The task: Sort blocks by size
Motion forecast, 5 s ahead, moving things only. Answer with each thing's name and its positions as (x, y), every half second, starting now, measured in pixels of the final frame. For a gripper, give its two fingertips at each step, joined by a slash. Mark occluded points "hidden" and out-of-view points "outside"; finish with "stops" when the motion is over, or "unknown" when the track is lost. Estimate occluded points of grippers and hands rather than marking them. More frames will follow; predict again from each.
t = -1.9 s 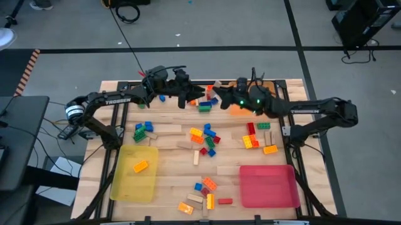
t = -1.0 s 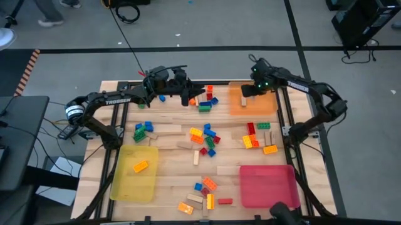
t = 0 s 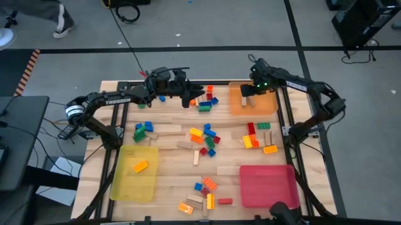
robot's left gripper: (203, 88)/(204, 92) (198, 92)/(200, 97) (176, 90)/(180, 96) (153, 103)/(158, 108) (148, 110)/(150, 117) (146, 117)/(147, 124) (149, 120)/(149, 126) (152, 115)/(152, 121) (155, 112)/(156, 120) (152, 115)/(156, 122) (154, 116)/(157, 122)
robot's right gripper: (248, 94)/(252, 94) (250, 87)/(256, 86) (246, 93)/(252, 91) (243, 96)/(249, 94) (242, 99)/(247, 96) (240, 102)/(246, 99) stops

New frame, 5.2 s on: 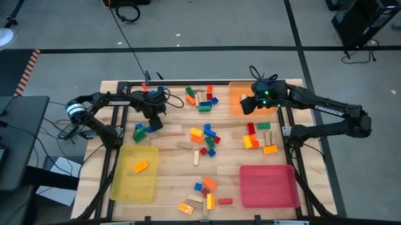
small blue brick: hidden hidden (195, 87) (198, 83) (198, 84) (199, 84) (203, 83) (233, 88) hidden hidden hidden
robot's left gripper: (155, 117)/(157, 122) (173, 110)/(175, 113) (198, 86)/(199, 88) (201, 82)/(201, 82) (201, 86)/(201, 86) (201, 86)/(201, 86) (201, 83)/(201, 84) (202, 78)/(201, 81) (201, 77)/(201, 82) (199, 81)/(200, 87) (197, 85)/(198, 91)
robot's right gripper: (240, 103)/(245, 101) (239, 103)/(244, 100) (228, 100)/(231, 94) (208, 96)/(212, 86) (196, 93)/(201, 79) (195, 90)/(198, 81) (199, 86)/(202, 79) (230, 88)/(234, 83) (253, 126)/(259, 124) (257, 166)/(263, 164) (256, 185)/(263, 184)

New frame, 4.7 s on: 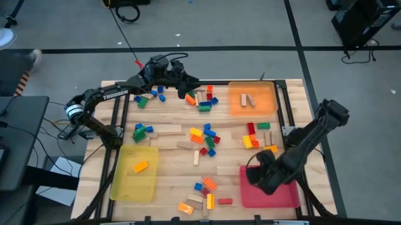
robot's left gripper: (199, 80)/(200, 86) (194, 87)/(195, 94) (186, 96)/(187, 104) (176, 105)/(179, 113) (177, 115)/(179, 122) (177, 116)/(180, 123) (171, 124)/(173, 132) (171, 140)/(171, 149) (171, 141)/(171, 150) (171, 138)/(171, 147) (171, 137)/(172, 147)
robot's right gripper: (258, 176)/(264, 175) (255, 187)/(261, 186) (256, 187)/(262, 186) (254, 190)/(262, 187) (254, 189)/(262, 185) (244, 177)/(248, 172) (220, 180)/(222, 173) (225, 194)/(227, 186) (227, 200)/(229, 192) (227, 207)/(228, 195) (224, 209)/(225, 198)

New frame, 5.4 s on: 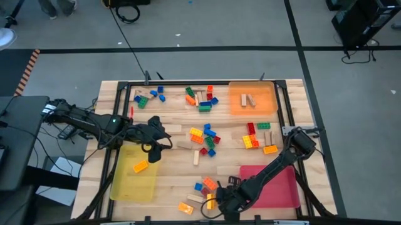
long red brick: hidden (212, 189) (206, 154) (199, 118) (196, 112) (196, 113) (194, 112) (183, 109) hidden hidden hidden
robot's left gripper: (171, 137)/(171, 147) (173, 139)/(173, 148) (185, 121)/(186, 131) (191, 107)/(193, 115) (199, 109)/(201, 117) (200, 108)/(201, 115) (200, 108)/(201, 112) (185, 106)/(186, 109) (152, 140)/(154, 143) (134, 154)/(136, 157) (133, 159)/(135, 163)
robot's right gripper: (228, 206)/(228, 199) (217, 196)/(219, 192) (213, 133)/(215, 129) (198, 115)/(198, 111) (195, 121)/(194, 117) (195, 120)/(195, 116) (196, 120)/(195, 115) (201, 124)/(201, 114) (203, 123)/(206, 115) (199, 127)/(202, 121) (197, 132)/(200, 126)

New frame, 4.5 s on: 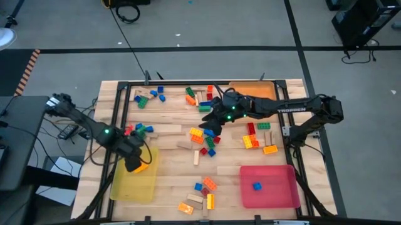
robot's left gripper: (133, 155)/(135, 158) (134, 159)/(135, 163) (133, 160)/(135, 164) (134, 160)/(136, 164) (135, 157)/(137, 164) (137, 154)/(140, 162) (147, 149)/(148, 158) (150, 138)/(150, 148) stops
robot's right gripper: (199, 127)/(201, 121) (197, 132)/(200, 126) (196, 133)/(200, 127) (196, 133)/(200, 127) (196, 133)/(200, 127) (194, 130)/(198, 123) (181, 133)/(184, 123) (178, 141)/(181, 131) (183, 147)/(185, 139) (183, 149)/(185, 141) (183, 150)/(184, 143)

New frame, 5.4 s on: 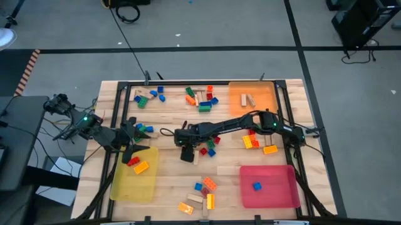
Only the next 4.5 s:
wooden block: hidden hidden (203, 109) (234, 84) hidden (251, 100) stops
robot's left gripper: (151, 138)/(150, 148) (151, 138)/(150, 148) (152, 137)/(151, 147) (150, 117)/(153, 126) (147, 111)/(151, 119) (145, 109)/(150, 117) (144, 105)/(149, 110) (142, 91)/(148, 95) (153, 89)/(158, 92) (170, 85)/(174, 89)
robot's right gripper: (185, 152)/(186, 146) (181, 145)/(182, 140) (198, 103)/(200, 99) (241, 90)/(245, 89) (253, 99)/(257, 98) (252, 98)/(259, 97) (253, 90)/(259, 89) (255, 86)/(261, 85) stops

